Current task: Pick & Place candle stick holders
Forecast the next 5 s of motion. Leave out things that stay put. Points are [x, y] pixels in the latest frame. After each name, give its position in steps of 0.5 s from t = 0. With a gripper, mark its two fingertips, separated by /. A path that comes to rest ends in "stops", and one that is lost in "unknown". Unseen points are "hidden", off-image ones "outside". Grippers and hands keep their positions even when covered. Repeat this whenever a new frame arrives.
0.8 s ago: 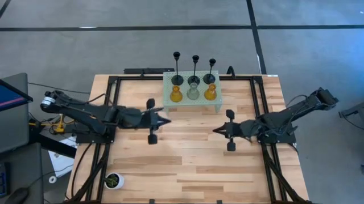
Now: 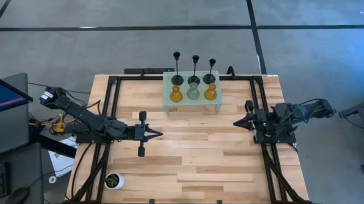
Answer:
robot's left gripper: [163, 134]/[163, 134] [160, 139]/[160, 139] [159, 141]/[159, 141] [159, 141]/[159, 141] [159, 141]/[159, 141] [159, 141]/[159, 141] [152, 138]/[152, 138] [141, 142]/[141, 142] [139, 146]/[139, 146] [137, 152]/[137, 152] [135, 154]/[135, 154]
robot's right gripper: [233, 124]/[233, 124] [241, 122]/[241, 122] [238, 125]/[238, 125] [237, 128]/[237, 128] [232, 136]/[232, 136] stops

